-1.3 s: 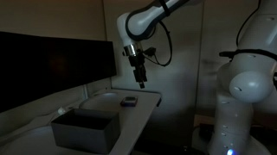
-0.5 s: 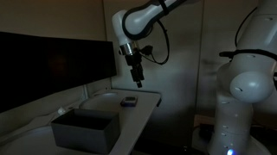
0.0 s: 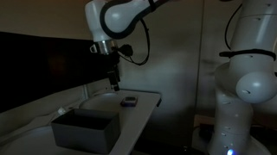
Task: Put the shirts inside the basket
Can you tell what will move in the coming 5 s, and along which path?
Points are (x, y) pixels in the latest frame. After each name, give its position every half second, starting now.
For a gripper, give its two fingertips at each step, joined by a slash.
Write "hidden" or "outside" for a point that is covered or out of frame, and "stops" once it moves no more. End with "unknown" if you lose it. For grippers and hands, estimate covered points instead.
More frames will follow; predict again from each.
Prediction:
gripper: (118, 82)/(117, 90) (90, 96)/(91, 105) (61, 114)/(70, 125) (36, 131)/(48, 143) (27, 139)/(39, 153) outside outside outside outside outside outside

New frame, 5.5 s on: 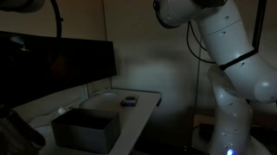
khaki shirt: (16, 139) (24, 109) (44, 78) (55, 75) (65, 72) (74, 70) (76, 78) (77, 87) (80, 96) (84, 105) (85, 114)
gripper: outside/(2, 116) (11, 53)/(14, 55) (35, 14)/(37, 16) (52, 1)/(53, 3) (61, 3)/(62, 5) (68, 12)/(69, 13) (69, 22)/(70, 23) (68, 39)/(69, 40) (69, 59)/(70, 60) (85, 74)/(86, 74) (93, 91)/(94, 91)

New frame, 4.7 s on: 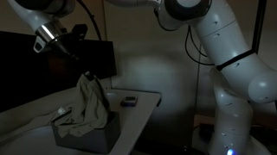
khaki shirt: (85, 110) (85, 118) (85, 125) (86, 126) (86, 126) (86, 126) (86, 126) (86, 126) (87, 124) (89, 121) (91, 121)
gripper: (92, 79)/(93, 80) (95, 102)/(96, 103) (107, 122)/(108, 125) (104, 117)/(107, 125) (91, 95)/(95, 104) (77, 99)/(81, 109) (72, 108)/(76, 118) (73, 123)/(78, 132) (75, 125)/(78, 129) (76, 121)/(76, 122) (81, 118)/(81, 119)

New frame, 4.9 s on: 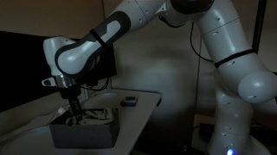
gripper: (79, 119)/(79, 120) (92, 114)/(93, 114) (95, 122)/(96, 123) (96, 126)/(98, 129) (83, 105)/(88, 112) (61, 108)/(70, 117) (53, 151)/outside outside outside outside outside

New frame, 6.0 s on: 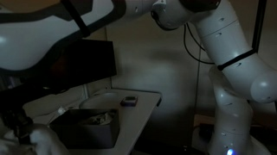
white shirt: (33, 144) (35, 110) (41, 75) (50, 68) (59, 62) (66, 77) (79, 101) (95, 120) (99, 123) (105, 124) (105, 125)
grey rectangular basket: (85, 129) (85, 129) (85, 129) (85, 129) (85, 129) (85, 129) (85, 129) (86, 130) (88, 130) (93, 133) (93, 133)
gripper: (23, 140)/(25, 143) (29, 85)/(31, 87) (34, 44)/(35, 46) (46, 22)/(47, 24) (53, 32)/(54, 34) (60, 52)/(61, 54) (82, 86)/(82, 88) (105, 115)/(106, 117) (109, 122)/(109, 125) (116, 133)/(117, 135) (118, 135)/(118, 137)

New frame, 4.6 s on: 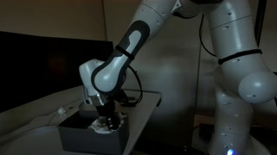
white shirt: (106, 125) (104, 125) (102, 125) stops
gripper: (117, 134)/(118, 136) (118, 134)/(118, 138) (112, 127)/(113, 135) (96, 111)/(97, 121) (78, 108)/(78, 120) (76, 116)/(75, 129) (82, 122)/(81, 135) (89, 128)/(89, 137) (92, 130)/(92, 133) (93, 130)/(93, 131) (91, 112)/(91, 113)

